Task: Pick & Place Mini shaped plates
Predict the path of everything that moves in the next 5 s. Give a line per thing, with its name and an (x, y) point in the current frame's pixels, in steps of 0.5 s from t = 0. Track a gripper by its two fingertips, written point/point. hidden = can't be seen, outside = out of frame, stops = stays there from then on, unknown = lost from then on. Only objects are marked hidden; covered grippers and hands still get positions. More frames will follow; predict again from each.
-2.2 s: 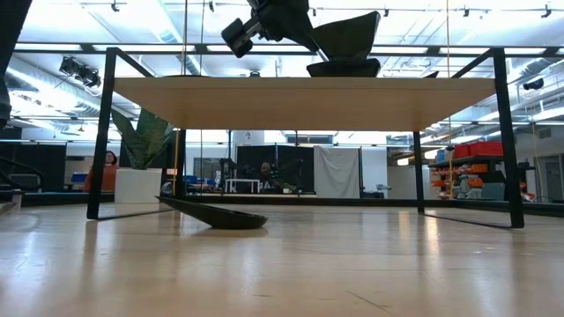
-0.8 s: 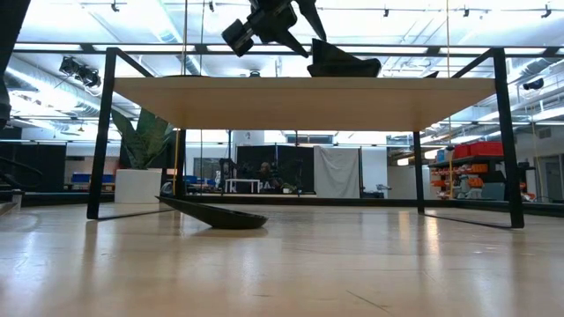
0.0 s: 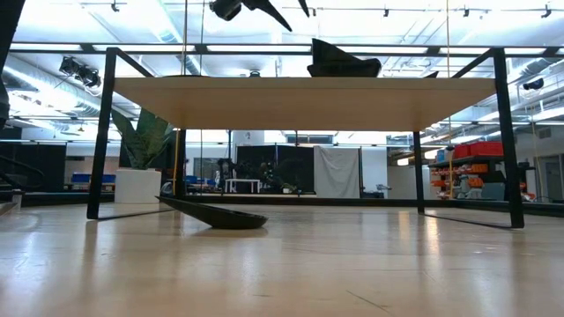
black rectangular mini plate: (341, 59) (341, 59) (341, 59) (345, 61) (348, 63) (351, 60) (353, 54) (354, 53) (354, 57) (355, 62) (355, 64)
robot's left gripper: (294, 31)/(310, 17) (299, 44)/(317, 30) (308, 53)/(327, 39) (310, 68)/(329, 55) (316, 62)/(322, 58) (319, 61)/(319, 60) (328, 53)/(329, 53) (326, 54)/(330, 51) (319, 60)/(335, 48) (259, 58)/(275, 50) (208, 46)/(220, 42)

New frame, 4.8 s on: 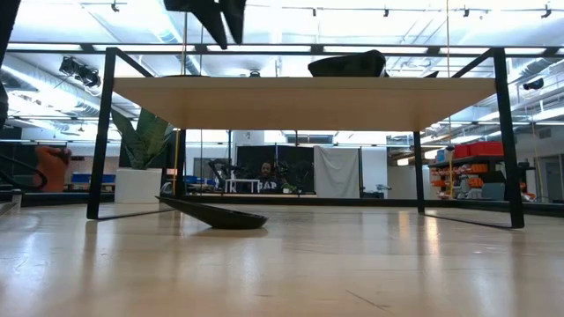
robot's left gripper: (226, 52)/(240, 47) (195, 28)/(206, 21) (132, 31)/(141, 21) (61, 56)/(60, 41) (43, 96)/(29, 74) (28, 104)/outside (17, 107)/outside (17, 109)/outside outside outside outside

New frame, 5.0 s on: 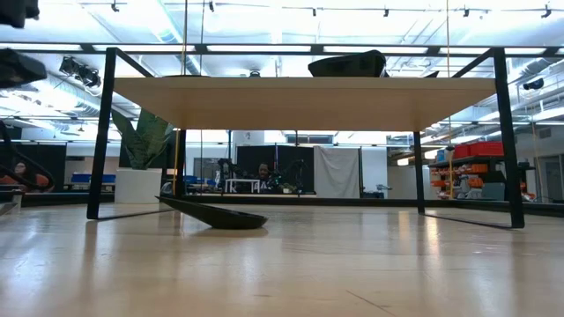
black teardrop mini plate: hidden hidden hidden hidden hidden hidden hidden (5, 68) (82, 44) (158, 32) (216, 15)
robot's left gripper: outside outside outside outside outside outside outside outside (74, 32)/(74, 32) (168, 18)/(168, 18) outside

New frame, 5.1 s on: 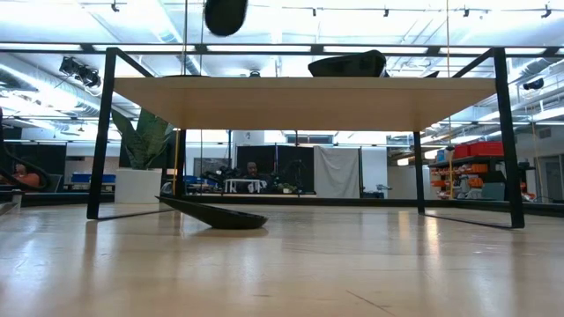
black teardrop mini plate: (226, 10) (267, 0) (287, 11) (272, 35) (269, 46) (269, 53) (269, 56) (270, 61) stops
robot's left gripper: outside outside outside (262, 26)/(262, 26) (264, 48)/(263, 48) (266, 50)/(266, 50) (266, 51)/(266, 51) (268, 52)/(264, 51) (269, 51)/(264, 50) (268, 49)/(264, 49) outside

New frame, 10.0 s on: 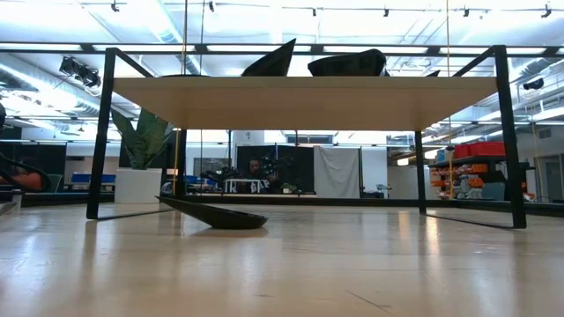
robot's right gripper: outside outside outside (320, 15)/outside (313, 49)/(268, 28) (311, 69)/(268, 49) (307, 74)/(269, 55) (298, 69)/(277, 59) (294, 58)/(285, 53) (285, 55)/(284, 54) (283, 36)/(283, 36)

